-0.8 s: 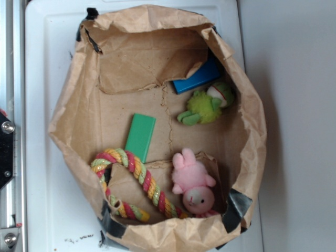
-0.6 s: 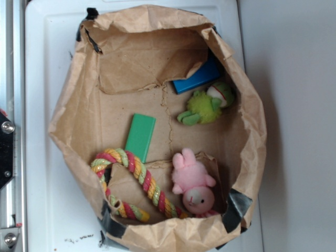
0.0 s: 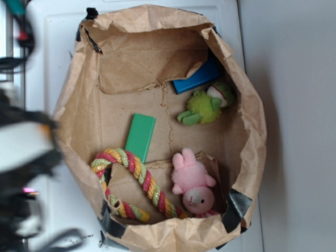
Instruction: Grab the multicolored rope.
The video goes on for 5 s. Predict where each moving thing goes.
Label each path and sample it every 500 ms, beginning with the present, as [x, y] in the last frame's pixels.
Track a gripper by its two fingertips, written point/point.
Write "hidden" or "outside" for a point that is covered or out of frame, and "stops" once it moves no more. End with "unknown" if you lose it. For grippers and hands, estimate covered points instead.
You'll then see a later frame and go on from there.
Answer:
robot gripper: [34, 118]/[24, 202] [127, 121]/[117, 210] [161, 108]/[140, 197] [173, 105]/[148, 191] [174, 113]/[146, 193] [176, 124]/[145, 198] [171, 125]/[140, 198] [167, 129]/[136, 200] [161, 135]/[129, 204] [161, 147]/[130, 210] [160, 152]/[133, 209]

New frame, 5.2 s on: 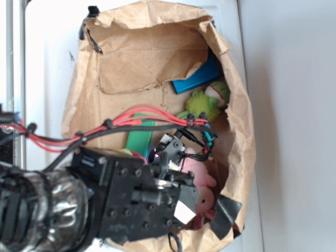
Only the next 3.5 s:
multicolored rope: [135, 185] [137, 185] [138, 185] [135, 181] [129, 170] [134, 157] [130, 143] [129, 140]
robot gripper: [160, 153]/[133, 209] [156, 165]/[139, 201] [152, 179]/[144, 193] [146, 174]/[139, 188] [138, 154]/[132, 168] [147, 132]/[143, 148] [148, 115]/[146, 132] [146, 111]/[145, 128]

